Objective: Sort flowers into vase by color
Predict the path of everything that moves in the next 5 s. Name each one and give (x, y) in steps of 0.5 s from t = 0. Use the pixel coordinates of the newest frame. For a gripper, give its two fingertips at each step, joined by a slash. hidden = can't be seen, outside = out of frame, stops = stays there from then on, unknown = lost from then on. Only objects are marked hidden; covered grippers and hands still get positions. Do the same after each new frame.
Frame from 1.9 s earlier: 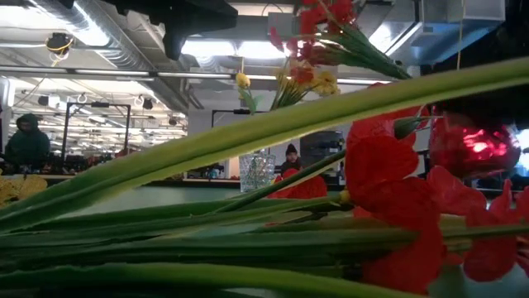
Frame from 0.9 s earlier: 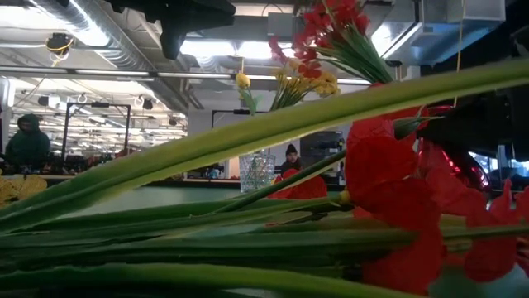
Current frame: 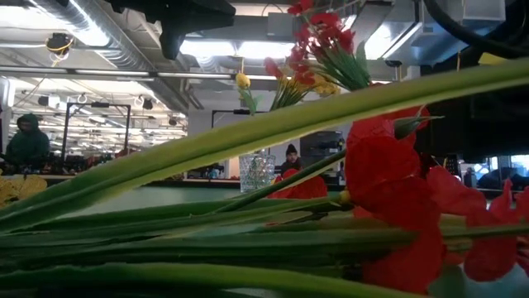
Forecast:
shiny red vase: (405, 157) (409, 159) (440, 161) (449, 162) (459, 163) (465, 163) (458, 159) (420, 168) (397, 175) stops
red flower bunch: (347, 70) (370, 62) (392, 56) (399, 59) (405, 61) (405, 64) (375, 67) (312, 134) (277, 178) stops
red tulip: (365, 74) (410, 70) (441, 70) (448, 70) (455, 70) (450, 71) (397, 73) hidden hidden hidden hidden
robot's left gripper: (233, 20)/(233, 13) (232, 23)/(233, 16) (231, 25)/(232, 18) (231, 26)/(231, 20) (230, 28)/(231, 21) (230, 29)/(231, 22) (229, 31)/(230, 24) (228, 35)/(228, 29) (226, 39)/(227, 33) (224, 46)/(224, 40) (222, 50)/(222, 45)
robot's right gripper: (384, 151)/(394, 152) (383, 169)/(401, 170) (403, 168)/(416, 170) (409, 176)/(422, 178) (419, 175)/(431, 177) (429, 178)/(442, 182) (433, 201)/(455, 204) (432, 198)/(451, 201) (448, 210)/(465, 212) (451, 132)/(464, 141) (370, 139)/(387, 142)

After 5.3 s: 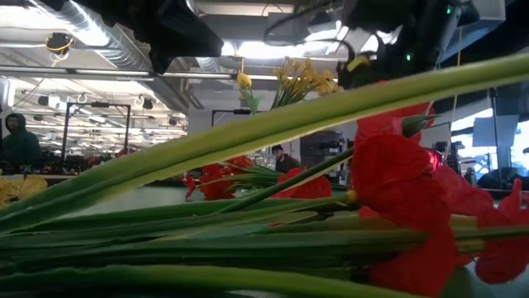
shiny red vase: (398, 175) (403, 175) (405, 175) (428, 170) (428, 143) (421, 126) (412, 132) (393, 143) (385, 146) stops
red flower bunch: (277, 178) (279, 178) (280, 178) (281, 175) (274, 127) (278, 85) (297, 70) (302, 70) (296, 78) stops
red tulip: hidden hidden hidden hidden hidden (300, 84) (317, 75) (324, 81) (321, 87) (321, 87) hidden
robot's left gripper: (221, 52)/(221, 47) (218, 57)/(219, 52) (218, 58)/(219, 53) (217, 60)/(218, 55) (217, 60)/(218, 54) (218, 53)/(219, 48) outside outside (219, 29)/(219, 22) (248, 65)/(249, 58) (272, 110)/(274, 105)
robot's right gripper: (359, 161)/(373, 162) (369, 193)/(379, 187) (372, 190)/(377, 187) (380, 169)/(384, 167) (377, 131)/(382, 132) (375, 75)/(383, 81) (378, 111)/(387, 117) (375, 125)/(385, 130) (365, 137)/(375, 141) (364, 137)/(375, 141) (360, 133)/(371, 135)

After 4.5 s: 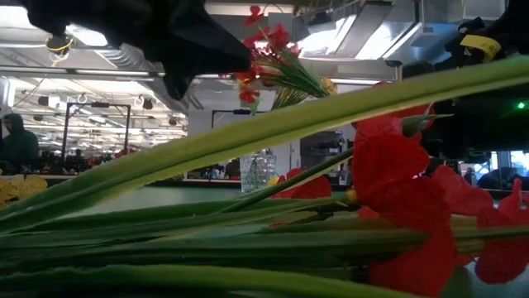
shiny red vase: (384, 146) (384, 146) (384, 146) (385, 148) (386, 150) (387, 152) (384, 156) (380, 161) (382, 161) (387, 161) (389, 161)
red flower bunch: (296, 76) (296, 76) (296, 76) (298, 74) (302, 72) (308, 70) (340, 65) (379, 60) (375, 60) (371, 60) (369, 60)
red tulip: (321, 87) hidden hidden hidden hidden hidden hidden (408, 70) (406, 70) (409, 70) (412, 70)
robot's left gripper: (248, 65)/(249, 58) (272, 110)/(274, 105) (321, 116)/(325, 112) (355, 130)/(359, 127) (355, 128)/(367, 122) (351, 124)/(365, 121) (359, 103)/(374, 100) (362, 94)/(378, 89) (339, 107)/(353, 106) (322, 103)/(334, 100) (314, 113)/(325, 110)
robot's right gripper: (364, 137)/(375, 141) (360, 133)/(371, 135) (357, 130)/(368, 133) (359, 131)/(370, 134) (360, 132)/(371, 134) (359, 136)/(369, 138) (351, 150)/(371, 153) (346, 165)/(367, 165) (352, 164)/(371, 163) (357, 164)/(376, 165) (358, 171)/(381, 173)

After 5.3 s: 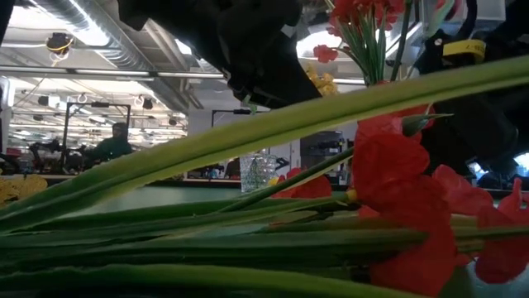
yellow tulip: (244, 195) (244, 195) (244, 195) (244, 195) (244, 195) (244, 195) (244, 195) (227, 169) (236, 70) hidden (257, 54)
robot's left gripper: (314, 114)/(325, 110) (309, 120)/(319, 118) (306, 123)/(315, 122) (271, 135)/(278, 136) (220, 130)/(232, 122) (236, 139)/(255, 128) (240, 204)/(264, 196) (253, 198)/(253, 198) (229, 35)/(229, 34) outside (253, 46)/(253, 46)
robot's right gripper: (364, 184)/(389, 186) (379, 177)/(402, 181) (422, 165)/(437, 174) outside outside outside outside outside outside outside outside

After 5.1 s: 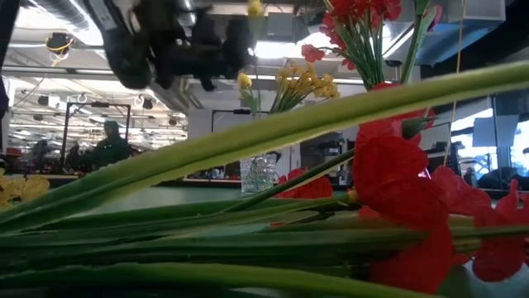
yellow tulip: (257, 54) (264, 87) (263, 96) (263, 105) (263, 112) stops
robot's left gripper: (256, 53)/(256, 53) (263, 86)/(263, 86) (272, 100)/(274, 99) (250, 91)/(259, 91) (165, 99)/(169, 85) outside outside outside outside outside outside

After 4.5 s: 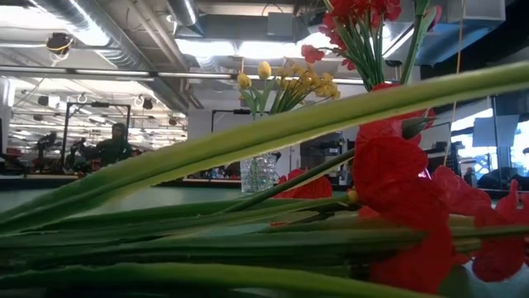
yellow flower bunch: hidden hidden (250, 29) (251, 42) (255, 65) (252, 81) (253, 87) (254, 92) stops
robot's left gripper: outside outside (255, 22)/(255, 21) (248, 42)/(248, 42) (255, 80)/(256, 80) (252, 98)/(256, 97) (247, 87)/(261, 86) (235, 70)/(250, 71) (201, 39)/(205, 19) (167, 6)/outside (75, 232)/outside

